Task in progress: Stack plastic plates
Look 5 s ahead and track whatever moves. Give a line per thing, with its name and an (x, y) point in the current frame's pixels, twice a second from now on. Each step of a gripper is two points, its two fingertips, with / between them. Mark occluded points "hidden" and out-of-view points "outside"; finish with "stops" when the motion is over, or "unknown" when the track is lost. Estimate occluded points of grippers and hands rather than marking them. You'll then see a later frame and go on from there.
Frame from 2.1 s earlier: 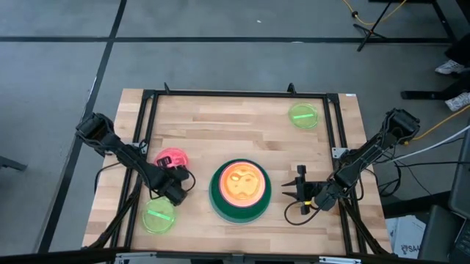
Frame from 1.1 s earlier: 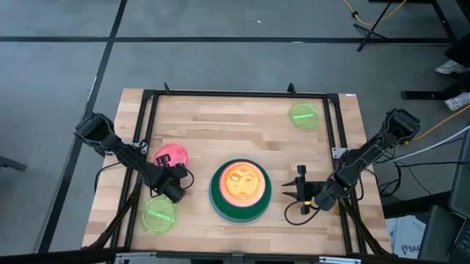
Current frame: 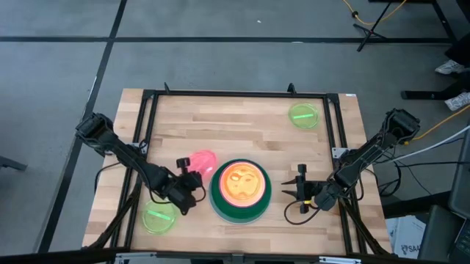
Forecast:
translucent pink plate: (200, 165) (215, 172) (225, 176) (236, 178) (240, 180) stops
robot's left gripper: (200, 180)/(200, 180) (212, 186)/(212, 186) (219, 190)/(219, 190) (232, 196)/(232, 196) (238, 195)/(238, 195) (237, 196)/(237, 197) (234, 194)/(233, 199) (229, 203)/(227, 208) (226, 192)/(226, 197) (224, 184)/(224, 190) (223, 187)/(223, 193)
robot's right gripper: (282, 190)/(282, 185) (282, 190)/(282, 185) (282, 190)/(282, 185) (282, 190)/(282, 185) (282, 190)/(282, 185) (282, 190)/(282, 185) (282, 191)/(282, 185) (282, 190)/(282, 184) (282, 187)/(282, 181) (273, 164)/(275, 159) (279, 138)/(282, 133)

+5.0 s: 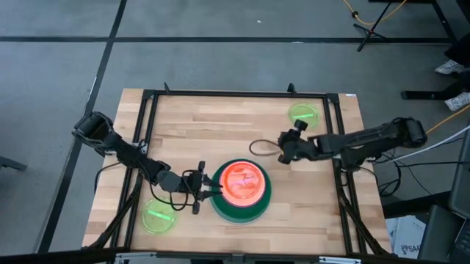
translucent green plate: (303, 116) (303, 116) (303, 116) (303, 116) (302, 116) (301, 115) (291, 122) (274, 134) (261, 152) (249, 171) (245, 181)
robot's right gripper: (279, 138)/(282, 133) (284, 127)/(289, 121) (287, 123)/(292, 118) (287, 125)/(292, 120) (290, 122)/(294, 118) (291, 121)/(291, 121) (282, 127)/(282, 127) (272, 144)/(272, 144) (264, 162)/(264, 162) (261, 185)/(261, 185) (258, 192)/(258, 192)

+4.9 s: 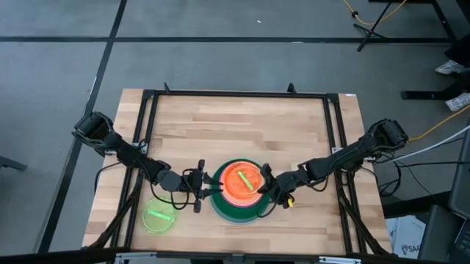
robot's left gripper: (223, 185)/(223, 190) (224, 185)/(223, 190) (224, 185)/(223, 190) (226, 185)/(225, 190) (226, 190)/(226, 195) (204, 191)/(205, 196) (186, 194)/(187, 199) (173, 188)/(174, 192) (167, 193)/(167, 197) (165, 193)/(166, 197) (163, 197)/(163, 201)
robot's right gripper: (258, 191)/(258, 191) (258, 193)/(258, 193) (257, 192)/(255, 188) (270, 197)/(267, 191) (275, 209)/(273, 203) (275, 207)/(272, 201) (274, 209)/(271, 203) stops

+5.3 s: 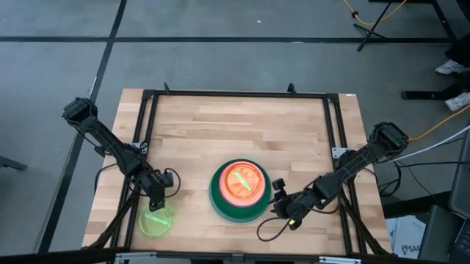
translucent green plate: (156, 219) (156, 220) (160, 222) (172, 222) (189, 217) (208, 207) (223, 198) (232, 189) (241, 180) stops
robot's left gripper: (164, 198)/(165, 202) (162, 200)/(162, 204) (162, 202)/(162, 204) (166, 205)/(166, 205) (181, 201)/(181, 201) (195, 189)/(195, 189) (218, 180)/(218, 180) (233, 164)/(233, 164) (233, 166)/(233, 166) (232, 162)/(234, 165) (233, 165)/(233, 170)
robot's right gripper: (271, 210)/(268, 204) (271, 210)/(269, 204) (271, 211)/(269, 204) (271, 210)/(268, 204) (273, 210)/(271, 203) (284, 202)/(282, 195) (287, 197)/(286, 191) stops

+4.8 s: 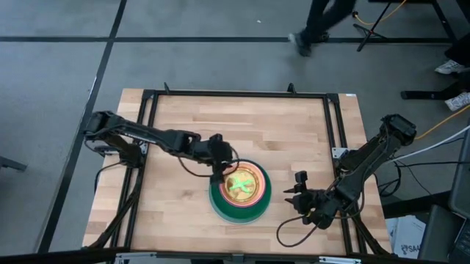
robot's left gripper: (232, 162)/(232, 166) (225, 161)/(224, 165) (221, 159)/(220, 164) (202, 146)/(202, 150) (190, 144)/(190, 149) (186, 144)/(186, 149) stops
robot's right gripper: (286, 198)/(285, 192) (283, 190)/(281, 184) (288, 164)/(288, 164) (295, 153)/(295, 152) stops

